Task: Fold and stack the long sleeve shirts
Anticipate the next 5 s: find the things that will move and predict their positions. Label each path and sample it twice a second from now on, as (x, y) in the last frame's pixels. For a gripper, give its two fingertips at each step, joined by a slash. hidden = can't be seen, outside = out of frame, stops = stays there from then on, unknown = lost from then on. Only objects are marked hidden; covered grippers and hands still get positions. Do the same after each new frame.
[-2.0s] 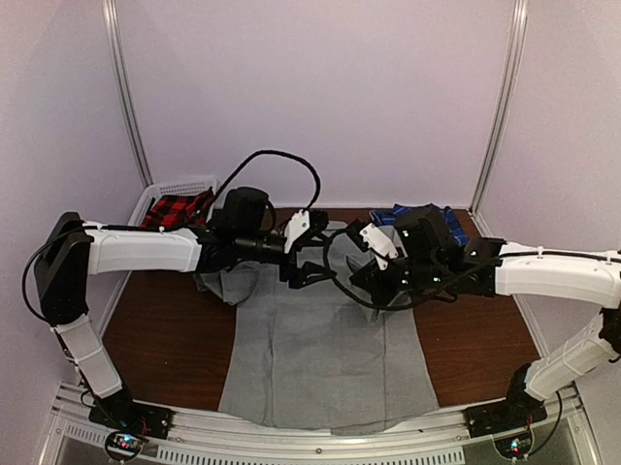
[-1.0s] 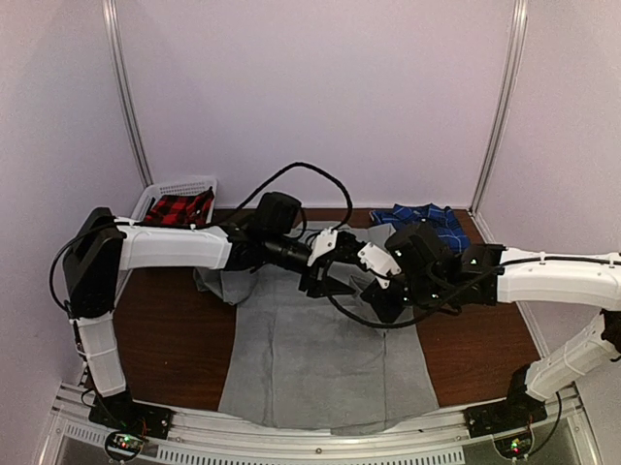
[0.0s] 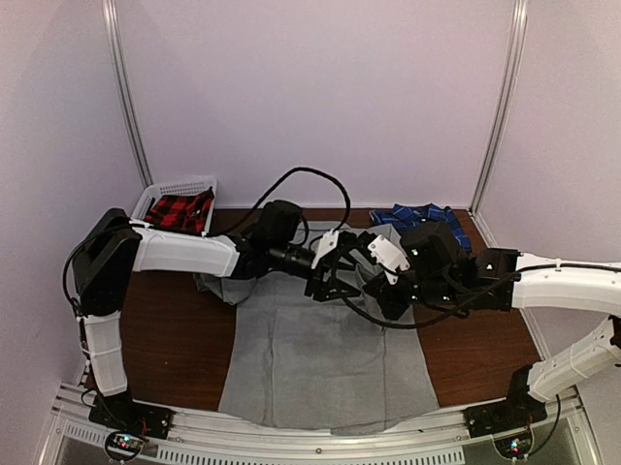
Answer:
grey long sleeve shirt: (319, 329) (319, 329) (319, 329) (319, 327) (319, 322) (319, 324) (318, 325) (318, 325) (317, 325) (310, 322) (298, 322)
robot's left gripper: (362, 271)/(359, 295) (364, 276)/(363, 292) (364, 286)/(364, 286) (338, 233)/(339, 233) (288, 206)/(288, 206) (246, 224)/(246, 224) (246, 220)/(247, 219) (247, 217)/(247, 217) (251, 200)/(252, 199) (254, 170)/(255, 169) (223, 157)/(224, 156)
robot's right gripper: (365, 289)/(365, 289) (365, 291)/(365, 291) (365, 288)/(379, 277) (392, 270)/(420, 264) (405, 309)/(432, 306) (412, 345)/(434, 343) (426, 382)/(440, 382) (426, 404)/(440, 404) (427, 396)/(427, 396) (403, 379)/(403, 379) (353, 389)/(353, 389)

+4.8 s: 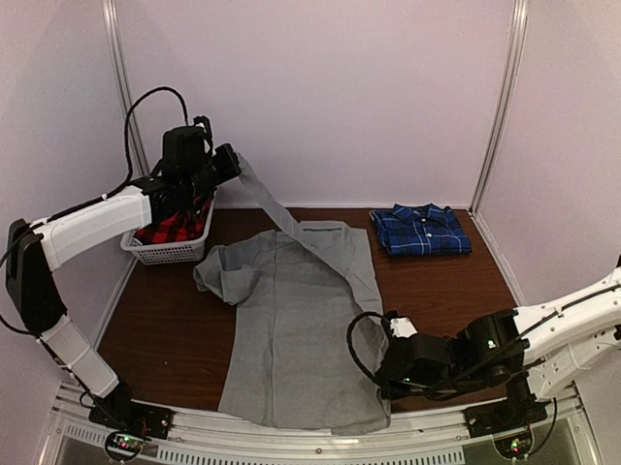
grey long sleeve shirt: (302, 321) (295, 323) (294, 324) (294, 325) (295, 324) (296, 324) (296, 328) stops
robot's left gripper: (234, 157)/(234, 157) (226, 160)/(226, 160) (234, 174)/(234, 173) (240, 184)/(241, 184) (256, 189)/(256, 189) (285, 209)/(286, 209) (334, 280)/(335, 280) (353, 335)/(353, 335) (344, 345)/(351, 353) (337, 329)/(344, 337) (324, 316)/(334, 322)
robot's right gripper: (376, 378)/(376, 378) (340, 400)/(340, 400) (338, 407)/(338, 407) (330, 411)/(342, 407) (349, 310)/(362, 311) (365, 274)/(375, 277) (371, 277)/(381, 281) (382, 298)/(397, 302) (367, 332)/(383, 334) (375, 362)/(389, 362) (380, 371)/(381, 371)

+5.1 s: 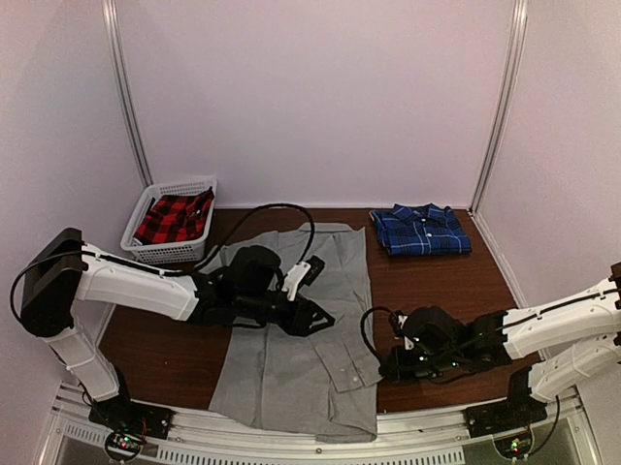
robot's left gripper: (323, 316)/(333, 322) (319, 309)/(329, 314) (317, 307)/(327, 312) (315, 313)/(325, 318) (318, 284)/(328, 285) (313, 287)/(322, 288) (309, 281)/(318, 282) (304, 289)/(311, 289) (305, 294)/(308, 294) (306, 294)/(309, 295) (308, 281)/(310, 281)
robot's right gripper: (380, 372)/(380, 372) (370, 384)/(370, 384) (362, 386)/(362, 386) (369, 398)/(372, 398) (368, 350)/(381, 350) (368, 293)/(379, 295) (340, 260)/(344, 261) (325, 257)/(325, 257) (330, 247)/(330, 247) (332, 239)/(333, 240) (334, 231)/(336, 233)

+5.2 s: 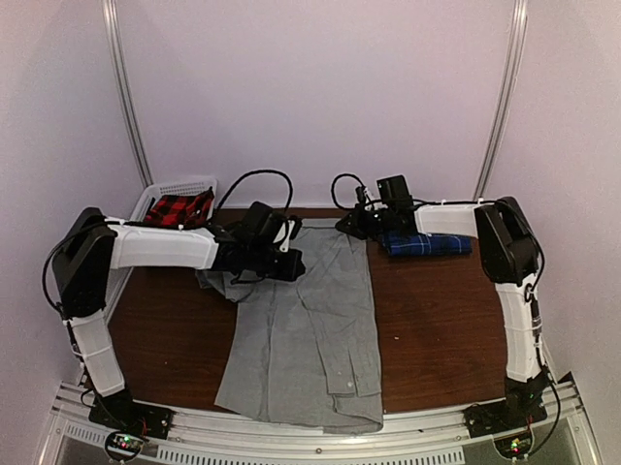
grey long sleeve shirt: (299, 327) (299, 327) (305, 326) (310, 325) stops
robot's left gripper: (300, 270)/(303, 271) (260, 324)/(263, 324) (282, 336)/(285, 337) (282, 335)/(285, 335) (233, 267)/(247, 264) (224, 263)/(240, 260) (226, 278)/(242, 276) (244, 271)/(244, 271) (261, 252)/(261, 252) (277, 256)/(277, 256) (279, 257)/(279, 257)
robot's right gripper: (336, 227)/(339, 229) (331, 289)/(333, 290) (349, 290)/(351, 291) (354, 284)/(356, 285) (357, 257)/(363, 259) (368, 227)/(376, 230) (379, 211)/(387, 214) (373, 222)/(383, 224) (346, 226)/(356, 224) (292, 250)/(302, 239) (277, 260)/(285, 249)

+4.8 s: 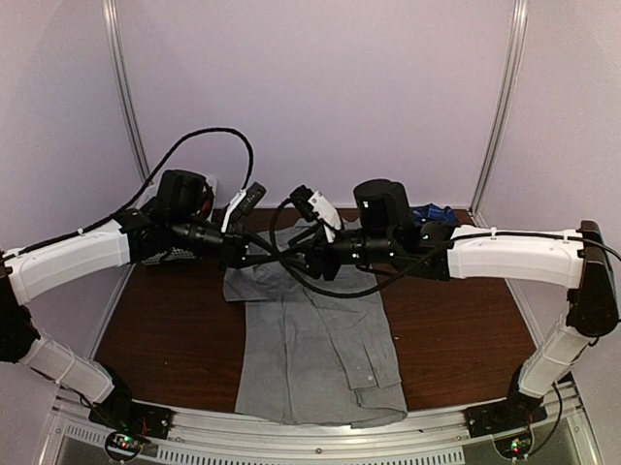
grey long sleeve shirt: (314, 325) (314, 325) (315, 325) (318, 321) (322, 316) stops
robot's left gripper: (279, 256)/(279, 257) (279, 254)/(279, 254) (274, 242)/(277, 245) (241, 238)/(250, 239) (217, 333)/(226, 332) (227, 395)/(237, 395) (242, 410)/(249, 411) (232, 392)/(232, 392) (235, 391)/(246, 392) (238, 401)/(249, 404) (235, 401)/(235, 401)
robot's right gripper: (279, 257)/(289, 245) (278, 262)/(282, 256) (287, 252)/(287, 252) (332, 208)/(332, 208) (361, 172)/(361, 172) (370, 170)/(370, 170) (370, 173)/(370, 173) (370, 172)/(370, 172) (368, 174)/(368, 174) (367, 179)/(367, 179) (367, 181)/(367, 181)

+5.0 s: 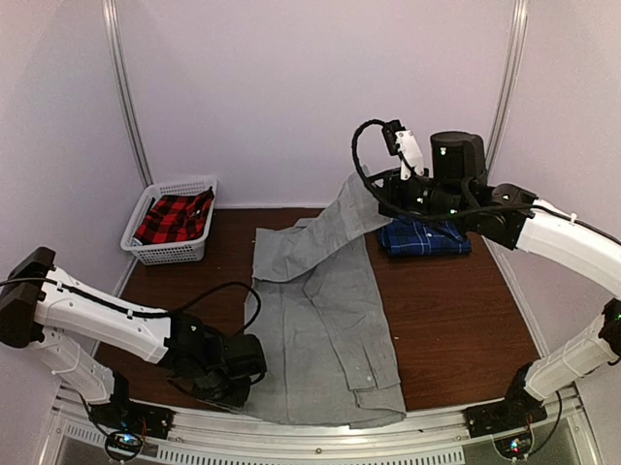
grey long sleeve shirt: (323, 316) (316, 314) (333, 309) (339, 310) (341, 313) (339, 317) (337, 322) (334, 316) (332, 310) (331, 314) (331, 317)
robot's left gripper: (235, 401)/(235, 401) (224, 385)/(224, 385) (277, 375)/(277, 375) (303, 388)/(303, 388) (312, 395)/(312, 395) (316, 372)/(327, 379) (295, 258)/(306, 258) (301, 246)/(310, 245) (289, 239)/(297, 238) (279, 241)/(287, 239) (281, 241)/(289, 240)
robot's right gripper: (367, 181)/(367, 181) (371, 175)/(371, 175) (415, 147)/(415, 147) (440, 144)/(440, 144) (428, 152)/(428, 152) (403, 176)/(403, 176) (384, 195)/(384, 195) (373, 173)/(373, 173) (320, 126)/(320, 126) (306, 110)/(306, 110) (322, 168)/(322, 168)

